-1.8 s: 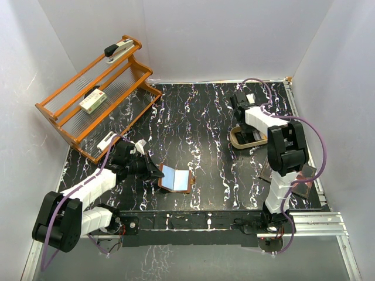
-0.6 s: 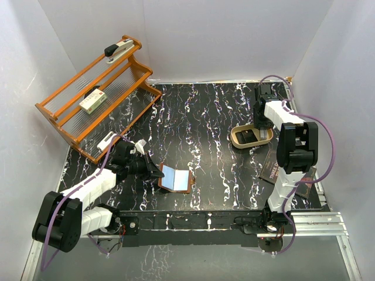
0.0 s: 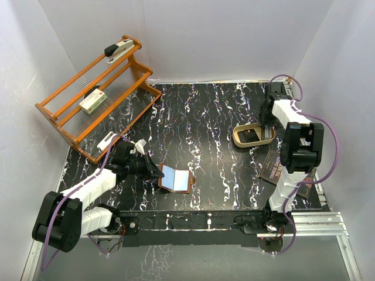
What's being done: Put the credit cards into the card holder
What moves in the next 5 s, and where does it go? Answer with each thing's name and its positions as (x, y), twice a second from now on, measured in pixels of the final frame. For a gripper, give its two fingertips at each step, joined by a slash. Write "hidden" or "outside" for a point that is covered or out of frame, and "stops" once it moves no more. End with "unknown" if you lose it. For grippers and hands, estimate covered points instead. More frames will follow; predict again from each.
tan oval tray: (254, 135) (257, 135) (258, 135) (264, 135) stops
black credit card: (262, 132) (265, 133) (268, 133) (273, 132) (257, 129) (209, 142) (196, 161) (185, 180) (183, 181) (181, 180) (180, 180)
robot's left gripper: (163, 175)/(164, 175) (163, 175)/(164, 175) (163, 175)/(164, 175) (163, 175)/(164, 175) (163, 176)/(163, 175) (163, 176)/(164, 175) (161, 178)/(163, 176) (157, 181)/(160, 179) stops
robot's right gripper: (265, 128)/(275, 128) (268, 128)/(276, 129) (272, 127)/(277, 127) (272, 125)/(274, 125) (258, 121)/(260, 121) (213, 134)/(214, 134) (184, 168)/(185, 169) (186, 175)/(187, 175) (182, 173)/(183, 174) stops

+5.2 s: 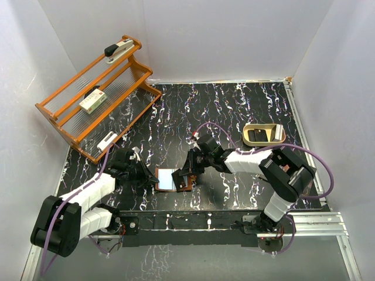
black credit card: (179, 180) (178, 179) (176, 179) (173, 178) (173, 179) (174, 180) (172, 180) (169, 181) stops
robot's right gripper: (180, 174)/(181, 174) (179, 174)/(180, 174) (177, 173)/(178, 173) (175, 172)/(176, 172) (176, 168)/(182, 169) (174, 175)/(180, 176) (169, 176)/(174, 177) (172, 176)/(177, 176) (179, 172)/(185, 171) (207, 131)/(217, 131) (256, 120)/(268, 119)

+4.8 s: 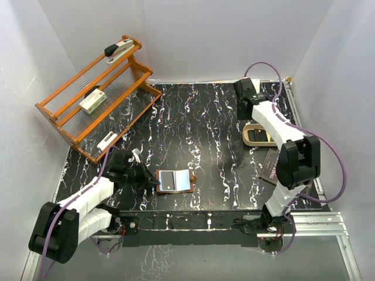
black credit card: hidden (274, 133) (274, 133) (274, 133) (275, 133) (275, 133) (274, 133) (266, 129) (239, 128) (204, 138) (182, 149)
robot's left gripper: (159, 183)/(159, 182) (159, 183)/(159, 182) (159, 183)/(160, 182) (159, 183)/(160, 182) (159, 183)/(160, 182) (159, 183)/(160, 182) (159, 183)/(160, 183) (155, 183)/(161, 179) (155, 171)/(162, 166) (164, 156)/(167, 150) (168, 147)/(170, 143)
robot's right gripper: (246, 118)/(257, 118) (267, 125)/(279, 124) (271, 129)/(284, 129) (278, 131)/(288, 130) (279, 130)/(286, 129) (280, 129)/(282, 129) (275, 127)/(276, 127) (272, 124)/(273, 124) (242, 117)/(244, 117) (204, 133)/(205, 133) (187, 142)/(187, 143)

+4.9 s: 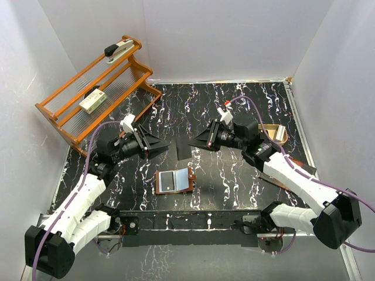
black credit card: (183, 149) (175, 152) (175, 153) (172, 164) (170, 174) (171, 179) stops
robot's left gripper: (168, 147)/(170, 143) (170, 145)/(170, 144) (169, 145)/(169, 145) (166, 156)/(166, 155) (165, 166)/(166, 166) (166, 171)/(167, 170) (167, 173)/(167, 172) stops
robot's right gripper: (189, 142)/(189, 142) (180, 145)/(181, 145) (180, 146)/(182, 148) (186, 152)/(191, 154) (184, 168)/(188, 169) (186, 176)/(189, 176) (188, 178)/(190, 177) stops

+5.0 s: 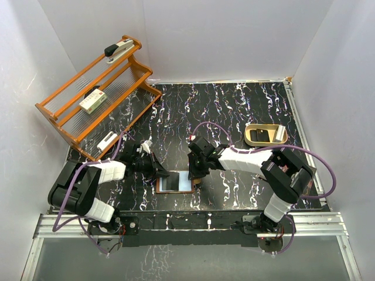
robot's right gripper: (189, 178)/(191, 178) (189, 178)/(191, 178) (189, 178)/(191, 178) (191, 177)/(193, 177) (193, 176)/(195, 176) (196, 177)/(199, 177) (189, 172)/(193, 172) (192, 178)/(194, 178) (192, 178)/(194, 178) (192, 178)/(195, 178) (195, 179)/(200, 179)

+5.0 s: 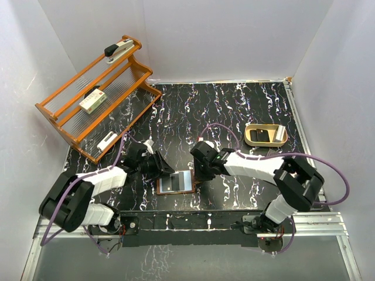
black credit card: (178, 181) (179, 181) (180, 182) (179, 182) (181, 182) (184, 182) stops
robot's left gripper: (169, 174)/(174, 171) (164, 178)/(172, 173) (169, 178)/(177, 173) (172, 180)/(180, 175) (175, 181)/(183, 175) (171, 177)/(181, 172) (160, 178)/(169, 171) (155, 184)/(164, 178) (155, 187)/(162, 181) stops
robot's right gripper: (195, 179)/(199, 179) (196, 178)/(203, 178) (195, 180)/(198, 180) (192, 181)/(194, 181) (190, 182)/(192, 182) (193, 181)/(198, 181) (185, 177)/(197, 176) (181, 173)/(199, 172) (179, 181)/(198, 179) stops

